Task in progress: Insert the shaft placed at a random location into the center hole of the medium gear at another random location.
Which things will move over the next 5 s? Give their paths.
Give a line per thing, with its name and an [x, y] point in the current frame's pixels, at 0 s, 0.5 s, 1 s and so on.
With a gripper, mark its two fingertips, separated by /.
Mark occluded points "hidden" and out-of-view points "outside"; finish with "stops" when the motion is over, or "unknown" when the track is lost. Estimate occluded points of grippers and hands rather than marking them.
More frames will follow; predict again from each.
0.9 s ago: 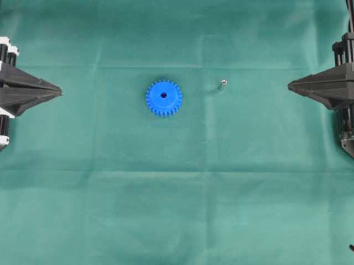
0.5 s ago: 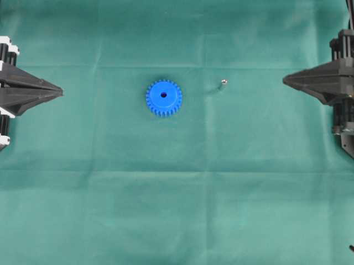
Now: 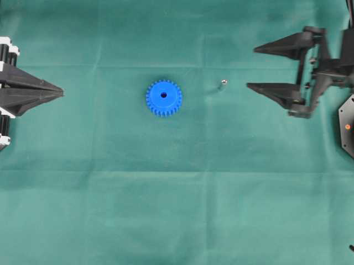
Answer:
small metal shaft: [223, 85] [223, 85] [223, 85] [223, 85] [222, 84] [224, 82] [227, 75] [214, 75] [186, 80] [166, 83] [163, 84]
robot's right gripper: [246, 85]/[252, 48] [227, 89]/[234, 60] [217, 92]/[224, 65] [217, 90]/[223, 68] [220, 82]/[221, 78] [221, 79]/[222, 75] [223, 73]/[225, 68] [215, 71]/[217, 66] [181, 79]/[182, 74] [159, 82]/[160, 77] [157, 83]/[158, 78]

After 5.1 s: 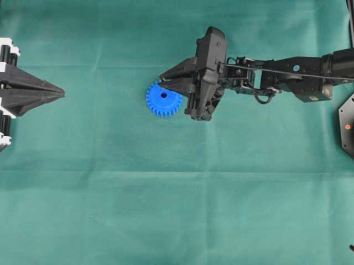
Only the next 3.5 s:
small metal shaft: [163, 84] [163, 88] [162, 89] [161, 88] [162, 90] [164, 93] stops
robot's right gripper: [157, 83]/[158, 78] [157, 88]/[158, 83] [157, 88]/[157, 83] [156, 85]/[157, 80] [157, 90]/[157, 85] [159, 95]/[160, 90] [157, 107]/[162, 78] [155, 102]/[160, 73]

